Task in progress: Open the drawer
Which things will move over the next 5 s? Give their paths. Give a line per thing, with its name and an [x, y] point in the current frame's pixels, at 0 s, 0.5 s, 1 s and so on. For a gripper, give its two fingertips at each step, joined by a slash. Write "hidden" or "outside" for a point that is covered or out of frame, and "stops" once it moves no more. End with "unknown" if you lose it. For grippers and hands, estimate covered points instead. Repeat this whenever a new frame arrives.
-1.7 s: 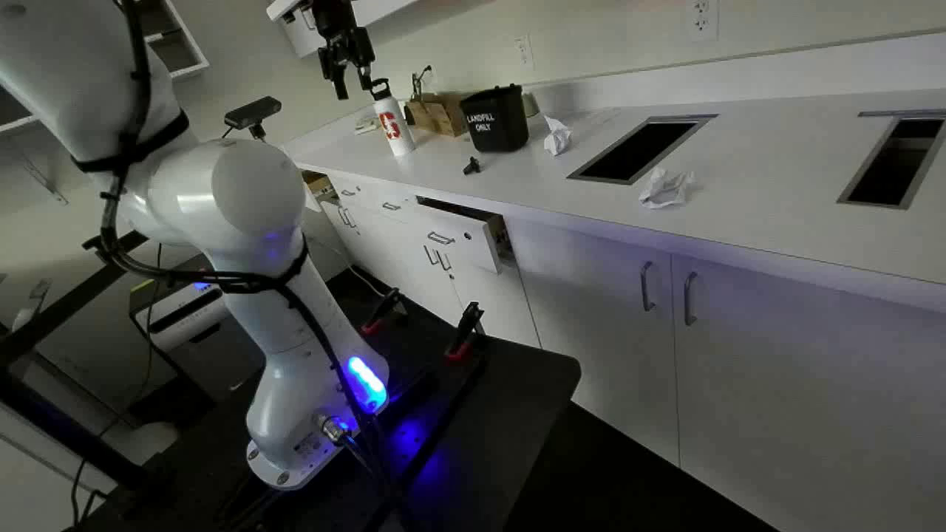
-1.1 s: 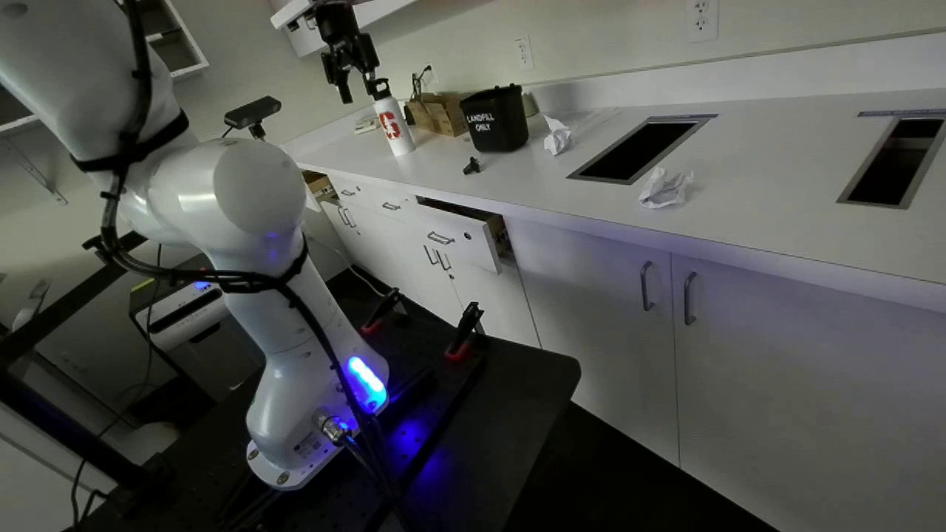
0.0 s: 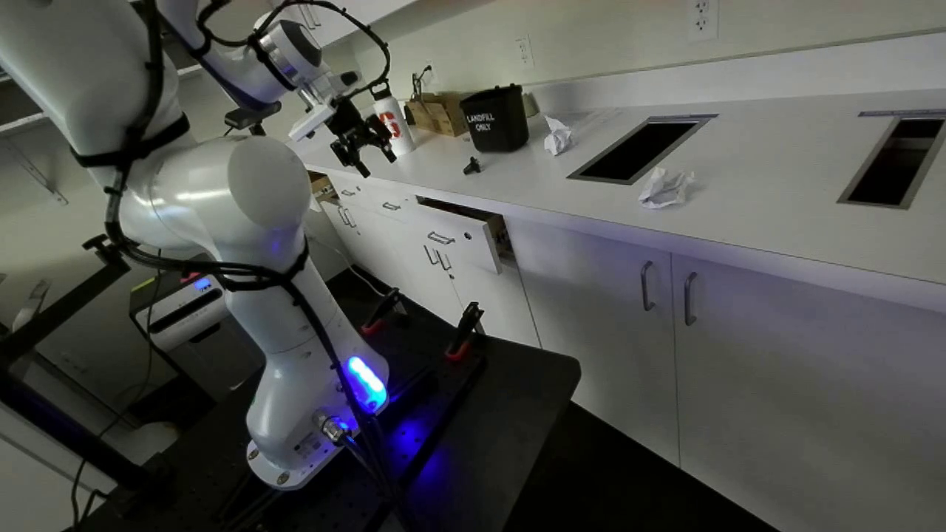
gripper: [391, 162]/[366, 175] [390, 161]/[368, 181] [380, 199]/[363, 221] [387, 225]/[376, 248] [393, 233]/[383, 255] [387, 228]/[385, 254] [391, 239]/[392, 263] [406, 234]/[413, 258] [411, 233]/[422, 256] [412, 232]/[423, 256] [423, 226]/[433, 250]

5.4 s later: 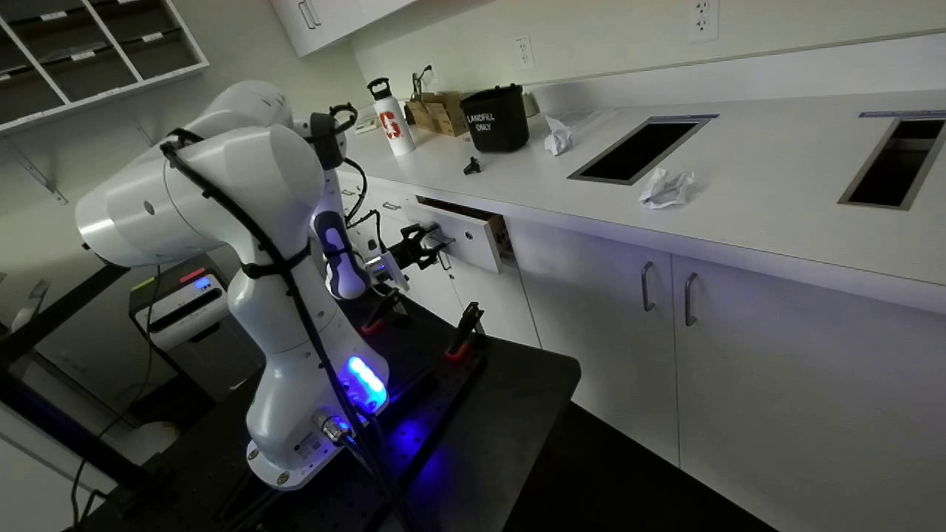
white drawer: [457, 232] [458, 231] [457, 231] [445, 239] [430, 247] [421, 252] stops
gripper: [433, 228]/[441, 245] [439, 233]/[440, 236] [437, 234]/[438, 237] [416, 249]/[417, 251] [392, 264]/[394, 267] [372, 279]/[373, 281] [368, 270]/[374, 282] [370, 263]/[371, 284] [370, 254]/[366, 276] [356, 218]/[355, 241] [319, 209]/[324, 232]

